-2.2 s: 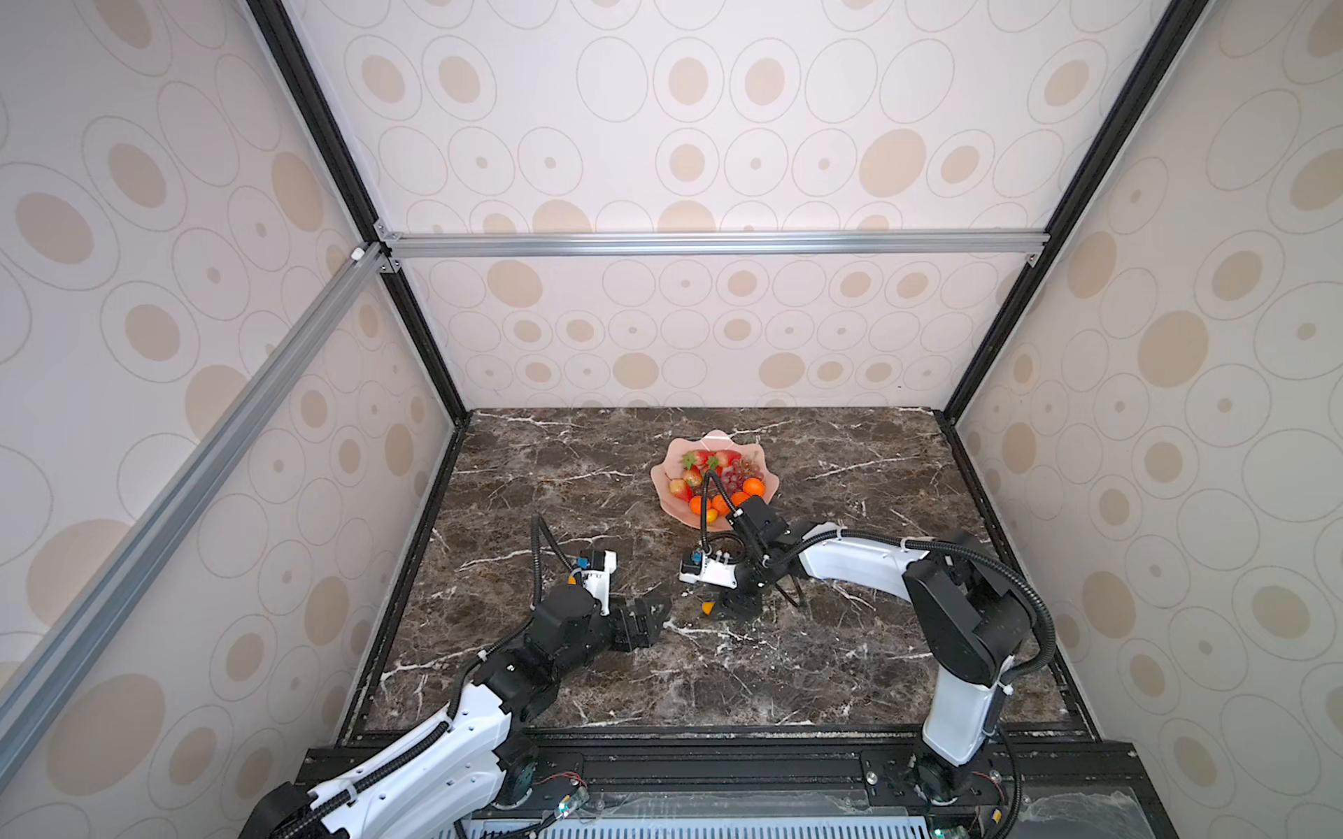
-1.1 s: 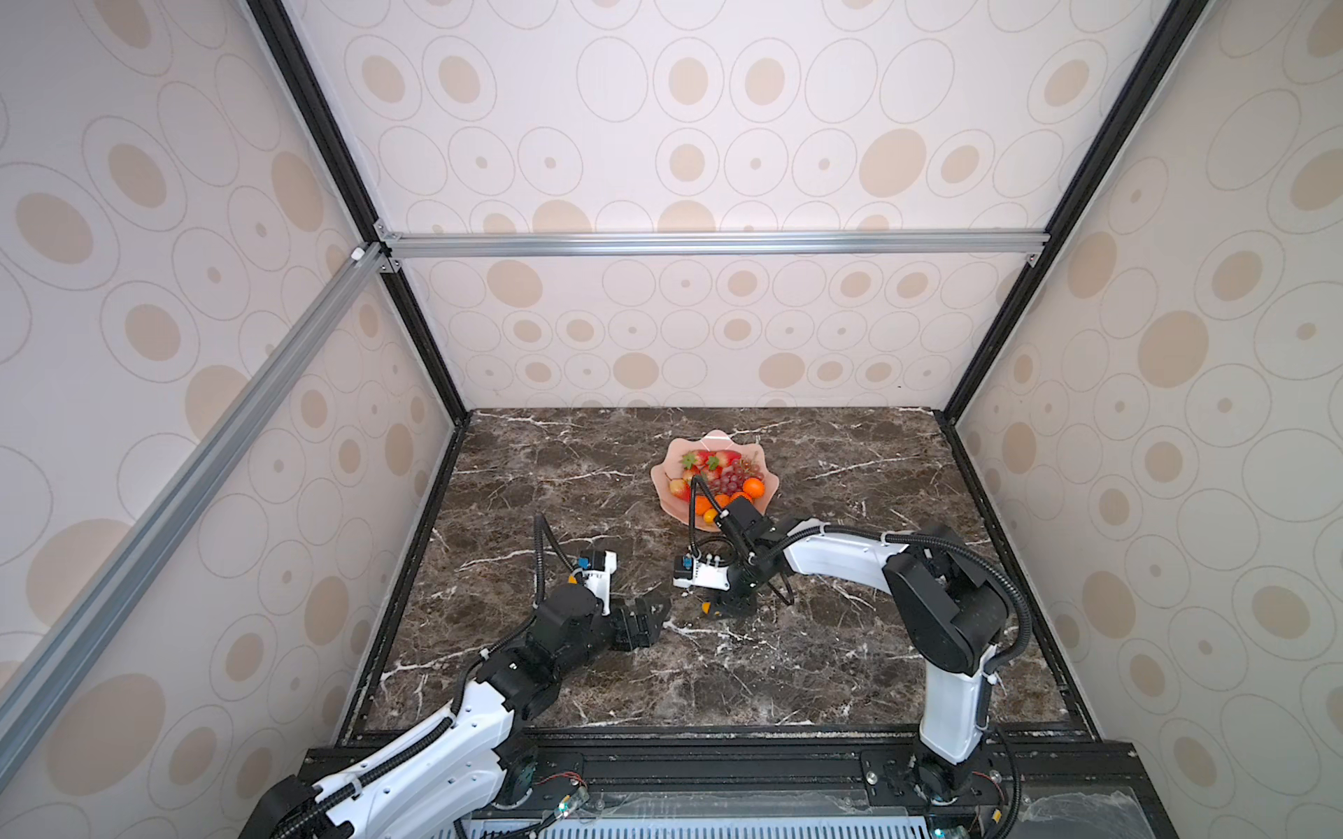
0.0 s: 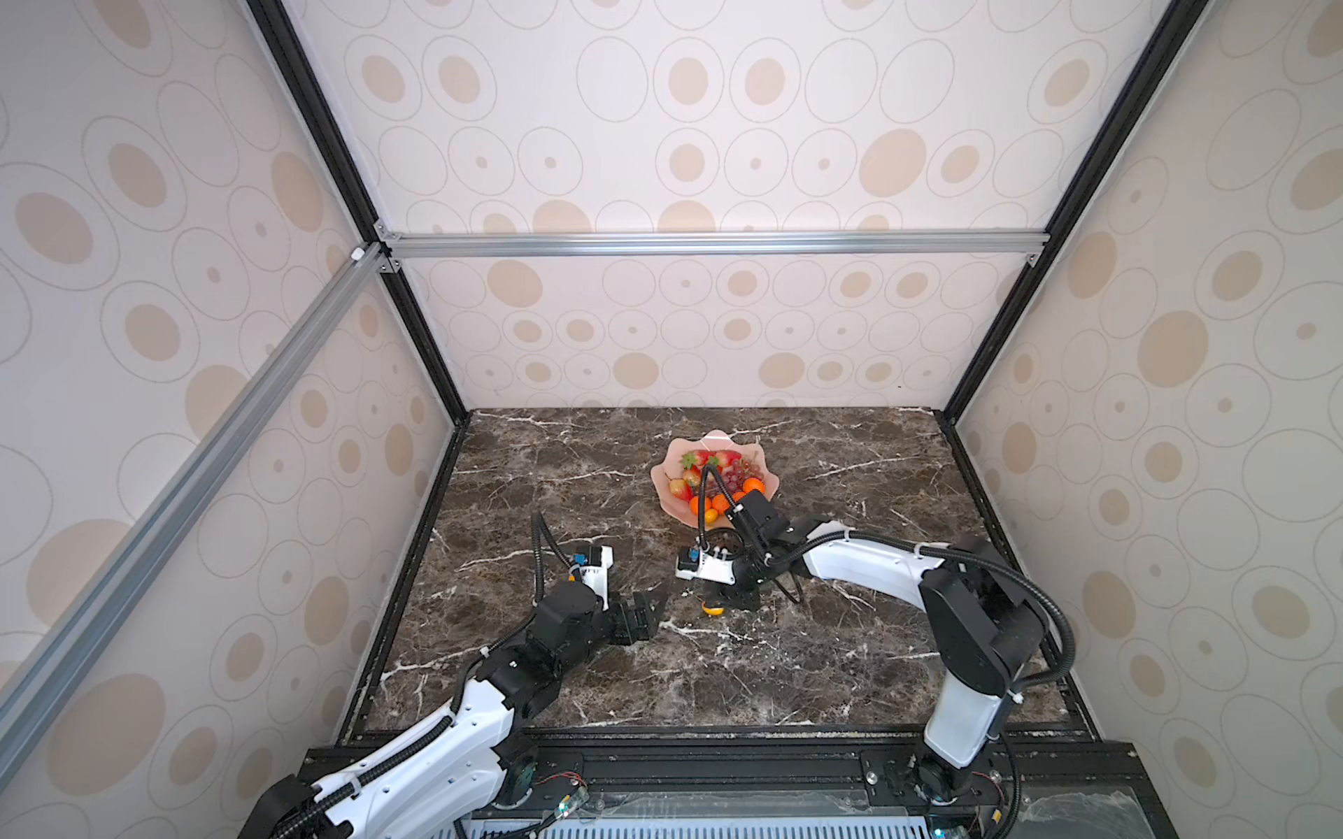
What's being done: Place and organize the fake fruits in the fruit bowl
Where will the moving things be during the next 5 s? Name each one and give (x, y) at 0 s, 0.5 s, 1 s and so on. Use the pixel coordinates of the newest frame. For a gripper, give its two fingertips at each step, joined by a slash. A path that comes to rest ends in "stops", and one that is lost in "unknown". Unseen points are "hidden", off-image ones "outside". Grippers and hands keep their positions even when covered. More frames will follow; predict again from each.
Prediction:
small yellow-orange kumquat: (711, 608) (711, 608) (711, 608) (711, 608) (711, 608) (711, 607) (712, 599) (718, 562) (726, 529) hidden hidden
robot's left gripper: (621, 595)/(665, 594) (628, 566)/(674, 566) (617, 575)/(664, 576) (614, 578)/(661, 578) (613, 578)/(660, 577) (612, 577)/(659, 576) (611, 578)/(657, 577) (616, 579)/(662, 578) (643, 537)/(684, 535) (649, 525)/(689, 520) (652, 527)/(691, 521)
robot's right gripper: (704, 603)/(705, 587) (714, 578)/(717, 558) (709, 617)/(709, 591) (711, 617)/(711, 593) (708, 613)/(707, 592) (709, 613)/(708, 596) (709, 611)/(708, 598) (712, 578)/(713, 566) (719, 529)/(724, 519) (718, 506)/(725, 499) (721, 514)/(730, 506)

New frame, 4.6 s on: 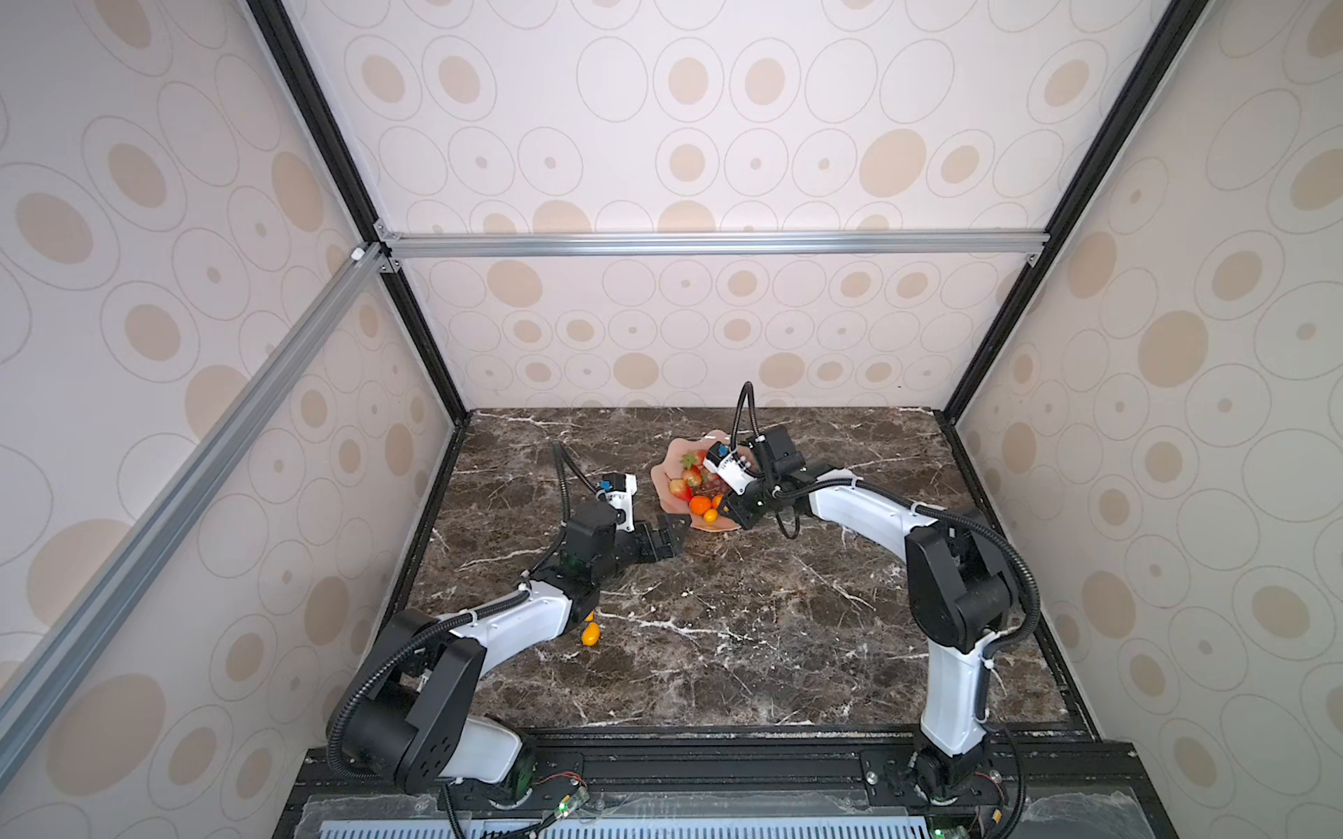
robot's left gripper: (650, 524)/(689, 519) (652, 527)/(691, 521) (635, 533)/(677, 523) (566, 558)/(603, 545) (556, 575)/(586, 567) (561, 580)/(583, 575) (565, 580)/(583, 575) (568, 578)/(583, 574) (573, 576)/(587, 573) (611, 531)/(624, 529) (680, 497)/(692, 497)
robot's right gripper: (719, 507)/(726, 499) (721, 514)/(730, 506) (719, 511)/(733, 499) (674, 522)/(691, 510) (669, 525)/(689, 516) (676, 534)/(696, 525) (680, 538)/(700, 529) (680, 539)/(701, 530) (688, 540)/(709, 532) (734, 525)/(757, 525) (768, 529)/(790, 534)

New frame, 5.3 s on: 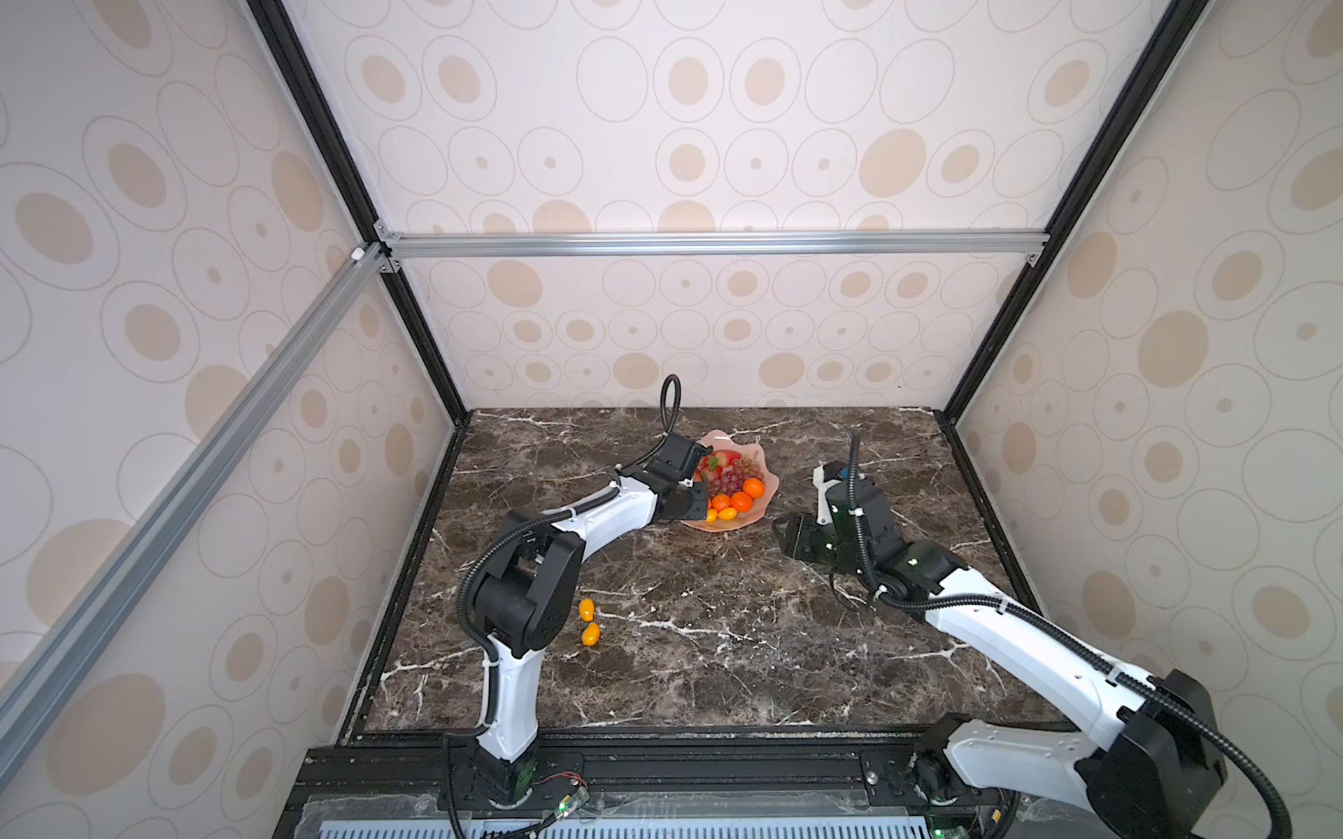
robot's left gripper: (687, 504)/(699, 504) (690, 505)/(704, 506) (689, 506)/(707, 507) (654, 493)/(679, 494) (597, 564)/(623, 563) (561, 601)/(588, 595) (570, 604)/(594, 598) stops
robot's right gripper: (775, 523)/(797, 527) (783, 522)/(805, 525) (782, 524)/(804, 527) (740, 533)/(762, 531) (682, 537)/(704, 531) (651, 549)/(673, 539) (657, 551)/(691, 535) (660, 549)/(703, 531) stops

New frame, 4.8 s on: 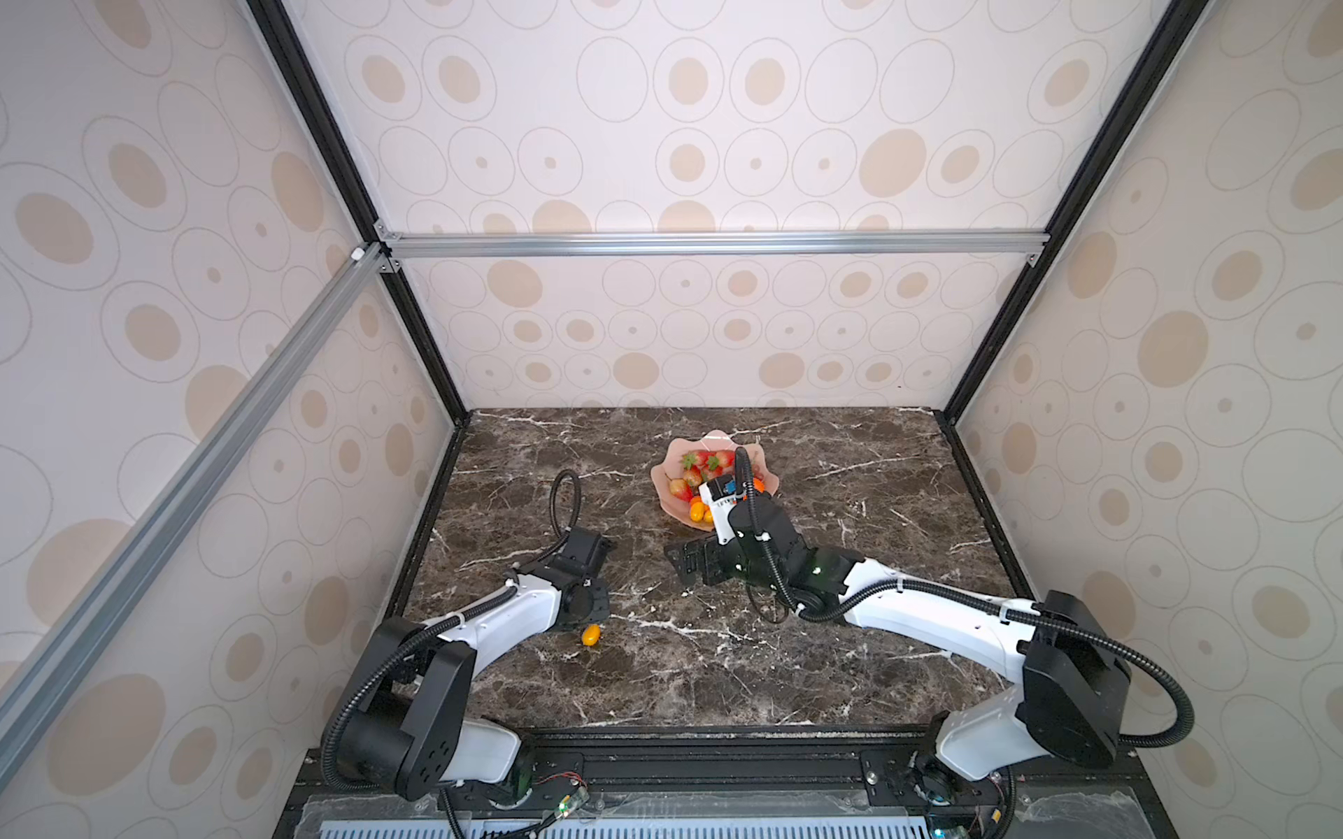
robot's left gripper: (578, 610)/(592, 607) (599, 575)/(613, 573) (650, 532)/(663, 531) (700, 508)/(712, 508) (725, 513)/(738, 514) (724, 511)/(741, 513) (714, 499)/(739, 501) (663, 514)/(691, 515) (605, 562)/(634, 561) (573, 618)/(602, 612) (572, 634)/(600, 629)
robot's right gripper: (666, 549)/(710, 533) (679, 540)/(721, 532) (718, 518)/(755, 520) (763, 507)/(799, 517) (779, 512)/(816, 523) (781, 514)/(819, 525) (774, 521)/(812, 530) (727, 528)/(765, 530) (664, 552)/(703, 544) (648, 569)/(686, 554) (654, 585)/(689, 562)

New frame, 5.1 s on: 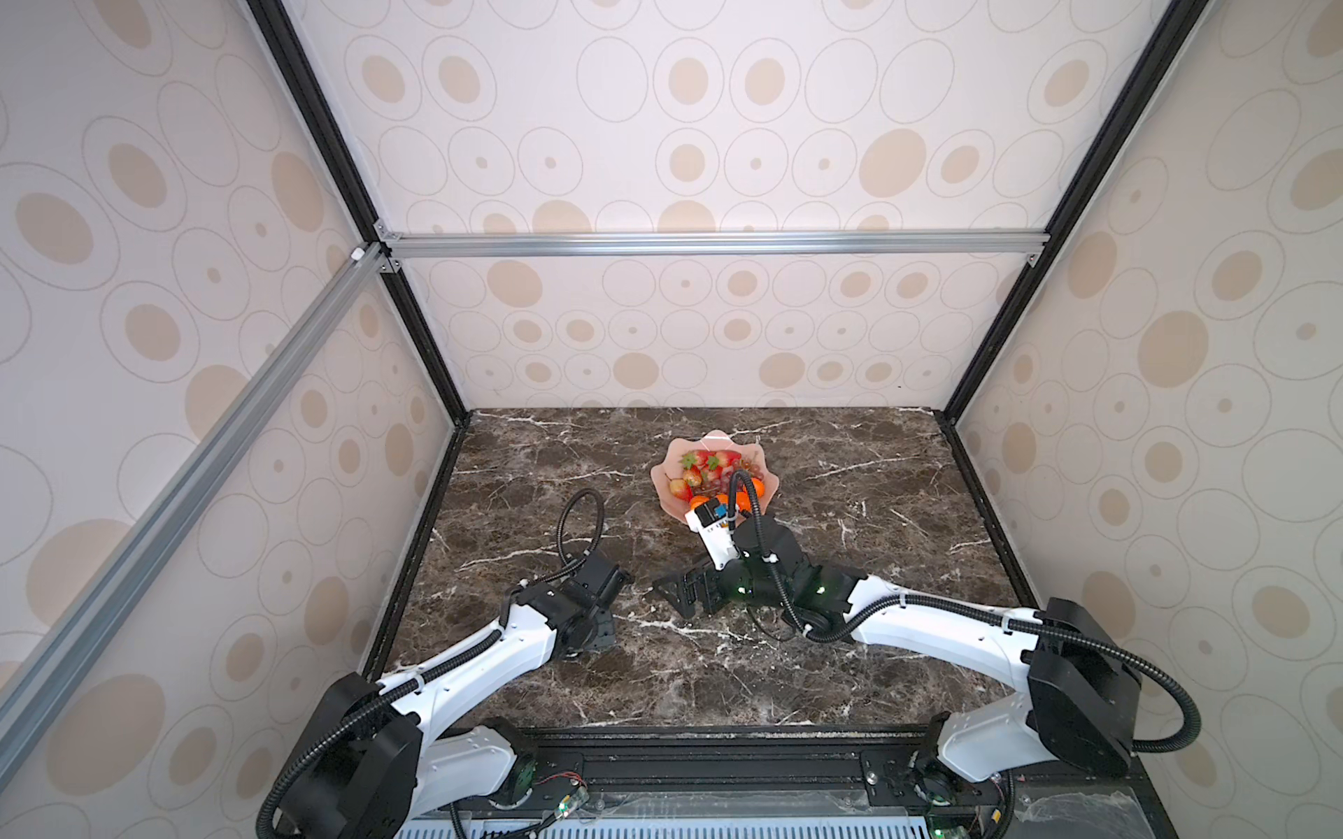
robot's left gripper: (571, 633)/(599, 627) (571, 631)/(599, 624) (577, 635)/(602, 630) (581, 638)/(603, 634) (583, 637)/(601, 634) (585, 628)/(602, 625) (619, 565)/(636, 563) (678, 511)/(693, 511) (720, 500)/(735, 501) (735, 506)/(750, 508) (738, 505)/(754, 507)
robot's right gripper: (655, 586)/(690, 562) (661, 591)/(697, 565) (668, 595)/(703, 568) (671, 596)/(706, 569) (671, 593)/(707, 567) (677, 586)/(715, 562) (717, 551)/(761, 541) (770, 528)/(814, 533) (786, 527)/(831, 534) (798, 529)/(843, 538) (800, 531)/(846, 540)

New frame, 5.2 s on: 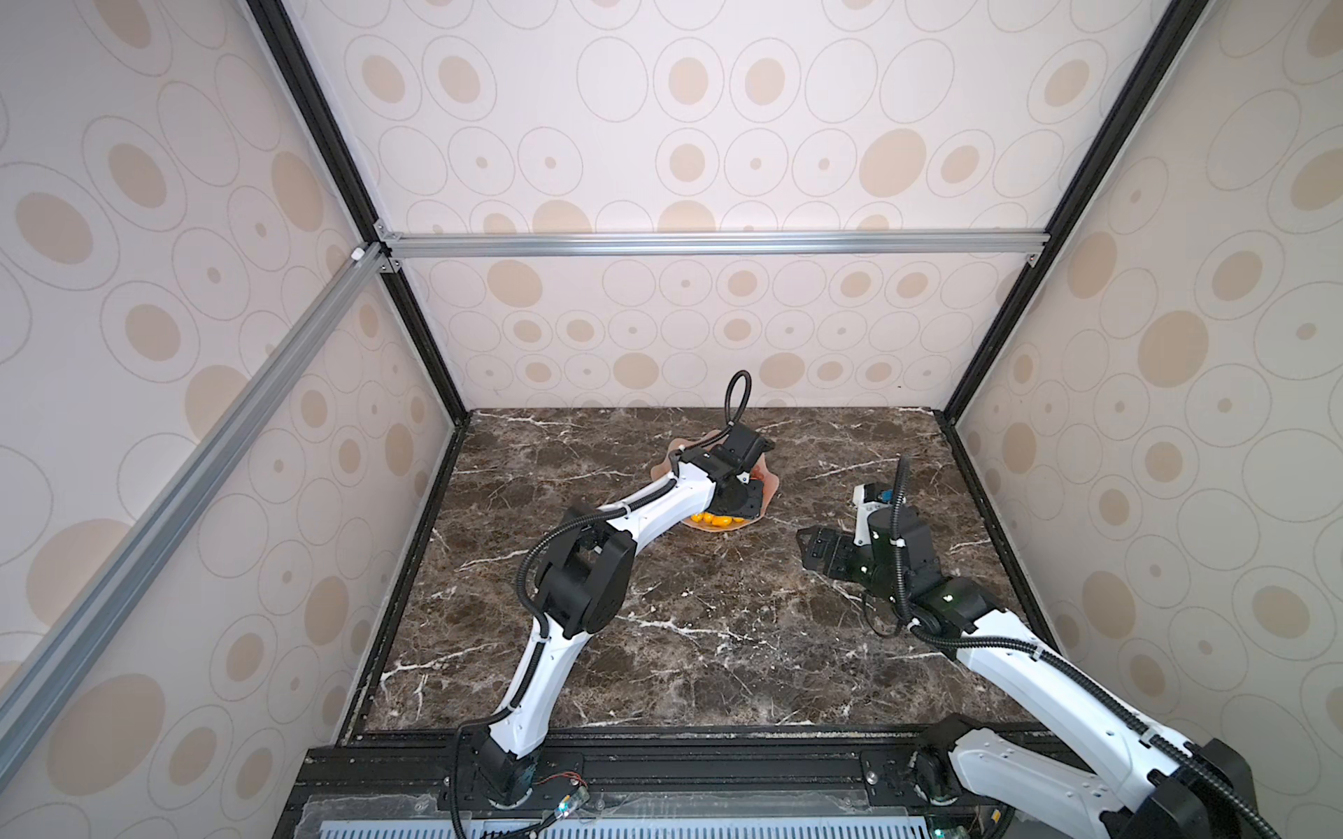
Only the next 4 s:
robot's left gripper: (737, 505)/(754, 507) (736, 488)/(755, 492) (687, 469)/(732, 481) (564, 510)/(624, 509) (490, 553)/(550, 538) (476, 555)/(535, 539) (482, 560)/(539, 548) (488, 526)/(544, 516) (496, 526)/(551, 519)
robot's right gripper: (801, 533)/(846, 542) (806, 528)/(852, 535) (828, 513)/(879, 518) (846, 522)/(903, 524) (861, 528)/(915, 532) (856, 523)/(908, 524) stops

